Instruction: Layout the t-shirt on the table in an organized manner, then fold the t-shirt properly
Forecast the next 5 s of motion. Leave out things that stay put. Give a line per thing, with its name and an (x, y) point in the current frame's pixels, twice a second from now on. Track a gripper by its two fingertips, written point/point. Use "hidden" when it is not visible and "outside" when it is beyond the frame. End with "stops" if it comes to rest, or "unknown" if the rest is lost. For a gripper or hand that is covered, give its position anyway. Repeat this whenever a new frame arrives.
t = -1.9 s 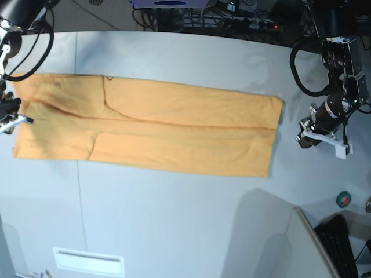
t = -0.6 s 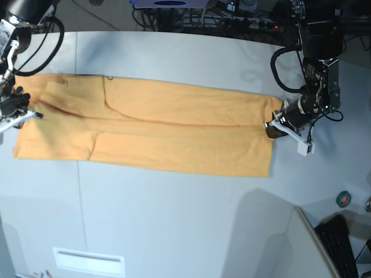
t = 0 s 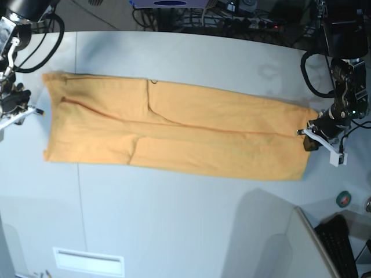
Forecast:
orange t-shirt: (172, 128) (165, 128) (148, 126) (144, 125) stops
robot's left gripper: (307, 147)/(306, 148) (278, 152)/(276, 152) (203, 142)/(201, 141) (187, 135)/(185, 134) (186, 132)/(184, 132) (187, 130)/(185, 129) (187, 129)/(185, 128) (194, 127)/(176, 119) (146, 114)/(123, 98) (203, 126)/(203, 126) (197, 116)/(197, 116)

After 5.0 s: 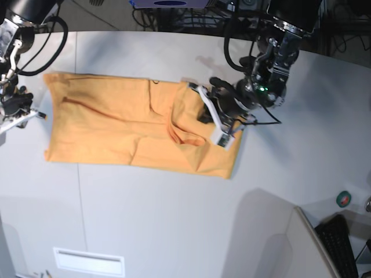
orange t-shirt: (144, 125) (144, 125) (144, 125) (144, 125) (143, 125) (143, 125) (142, 124) (139, 123) (138, 123) (134, 124) (127, 126)
robot's left gripper: (197, 116)/(197, 116) (213, 145)/(213, 145) (172, 158)/(172, 158) (161, 175)/(161, 175) (163, 156)/(163, 156) (187, 131)/(187, 131) (174, 96)/(174, 96) (264, 128)/(264, 128) (249, 128)/(249, 128) (219, 145)/(219, 145) (219, 146)/(219, 146)
robot's right gripper: (21, 128)/(21, 128) (22, 129)/(22, 129) (21, 129)/(21, 129) (21, 128)/(21, 128) (22, 132)/(22, 132) (23, 129)/(23, 129) (26, 132)/(26, 132) (38, 143)/(29, 135) (43, 129)/(35, 119) (67, 130)/(57, 122) (60, 128)/(51, 121)

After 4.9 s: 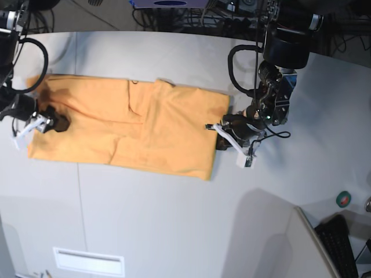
orange t-shirt: (128, 126) (125, 126) (121, 127) (113, 128) (122, 130) (136, 131) (142, 131) stops
robot's left gripper: (218, 146)/(218, 146) (218, 149)/(218, 149) (204, 146)/(204, 146) (191, 149)/(191, 149) (190, 153)/(190, 153) (189, 150)/(188, 150) (182, 147)/(182, 147) (183, 147)/(183, 147) (183, 147)/(183, 147) (185, 149)/(185, 149) (238, 126)/(238, 126)
robot's right gripper: (62, 129)/(53, 121) (60, 122)/(54, 118) (53, 124)/(52, 123) (45, 132)/(43, 132) (78, 144)/(76, 145) (106, 148)/(104, 148) (133, 153)/(131, 153) (143, 153)/(141, 153) (155, 151)/(153, 151) stops

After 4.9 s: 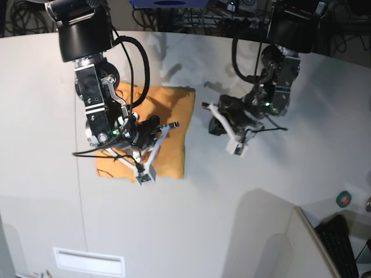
robot's left gripper: (213, 131)/(213, 131) (313, 108)/(313, 108) (313, 108)/(313, 108) (313, 109)/(313, 109) (312, 111)/(312, 111) (313, 110)/(313, 110) (313, 108)/(312, 108) (313, 109)/(313, 109) (313, 111)/(313, 111) stops
robot's right gripper: (154, 149)/(152, 149) (162, 145)/(148, 148) (169, 140)/(155, 143) (187, 139)/(168, 145) (218, 138)/(200, 148) (138, 150)/(138, 151) (134, 138)/(134, 138) (171, 174)/(171, 174) (172, 176)/(172, 176) (165, 104)/(165, 104) (194, 93)/(194, 93)

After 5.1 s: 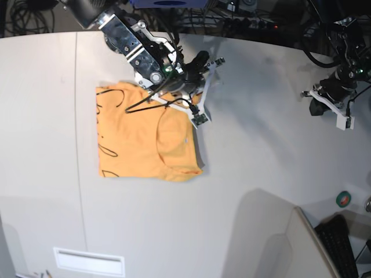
orange t-shirt: (147, 132) (147, 132) (149, 131) (149, 131) (149, 131) (149, 131) (153, 119) (158, 105) (163, 91) stops
robot's left gripper: (312, 113)/(312, 113) (312, 114)/(312, 114) (297, 124)/(297, 124) (242, 130)/(216, 124) (199, 137)/(175, 133) (192, 128)/(174, 128) (186, 121)/(184, 121) (196, 125)/(196, 123) (169, 123)/(170, 120) (171, 123)/(171, 121) (174, 123)/(174, 120)
robot's right gripper: (199, 94)/(199, 94) (186, 100)/(185, 100) (183, 113)/(182, 113) (103, 127)/(102, 127) (98, 123)/(98, 123) (81, 119)/(81, 118) (66, 113)/(66, 113) (63, 111)/(63, 111) (76, 92)/(75, 92) stops

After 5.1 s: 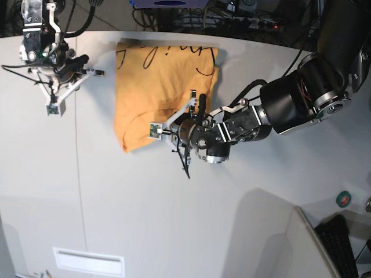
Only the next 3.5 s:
robot's left gripper: (175, 126)/(175, 123) (169, 142)/(171, 124) (174, 158)/(174, 157) (195, 73)/(195, 73) (204, 68)/(204, 68) (251, 70)/(251, 70) outside outside
robot's right gripper: (76, 91)/(76, 91) (76, 93)/(75, 93) (84, 94)/(83, 94) (139, 64)/(139, 64) (135, 63)/(135, 63) (82, 41)/(82, 41) outside outside

